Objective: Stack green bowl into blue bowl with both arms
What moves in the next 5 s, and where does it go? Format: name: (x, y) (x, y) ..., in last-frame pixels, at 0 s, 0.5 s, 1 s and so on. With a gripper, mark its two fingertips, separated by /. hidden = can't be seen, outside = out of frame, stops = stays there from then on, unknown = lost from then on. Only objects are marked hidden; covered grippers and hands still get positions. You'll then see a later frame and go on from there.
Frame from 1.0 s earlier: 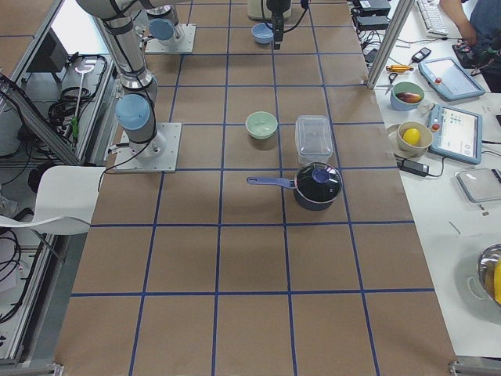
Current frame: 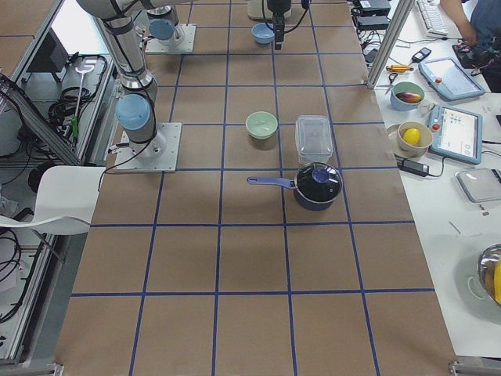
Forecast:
green bowl: (261, 125) (261, 125) (261, 125) (261, 125) (261, 125) (261, 125) (261, 125) (264, 121) (271, 106) (274, 91) (273, 76)
blue bowl: (263, 33) (263, 33) hidden hidden hidden hidden hidden (268, 76) hidden hidden hidden
right gripper: (278, 50)/(278, 47) (278, 50)/(278, 47) (276, 65)/(277, 61) (274, 82)/(276, 77) (270, 103)/(273, 98) (263, 132)/(266, 126) (260, 138)/(262, 134) (261, 139)/(262, 135) (270, 124)/(270, 121) (272, 108)/(272, 104) (270, 89)/(270, 86)
left gripper: outside (256, 42)/(257, 38) outside outside outside (275, 63)/(273, 60) (276, 73)/(274, 70) (276, 81)/(274, 77) outside outside outside

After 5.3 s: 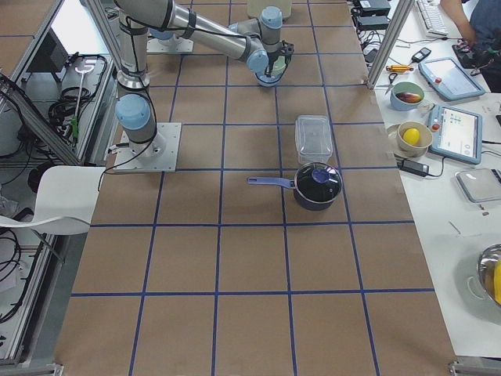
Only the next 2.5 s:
right gripper: (268, 77)/(269, 74) (272, 74)/(272, 70) (275, 71)/(275, 67) (276, 68)/(276, 63) (274, 64)/(275, 59) (273, 59)/(273, 55)

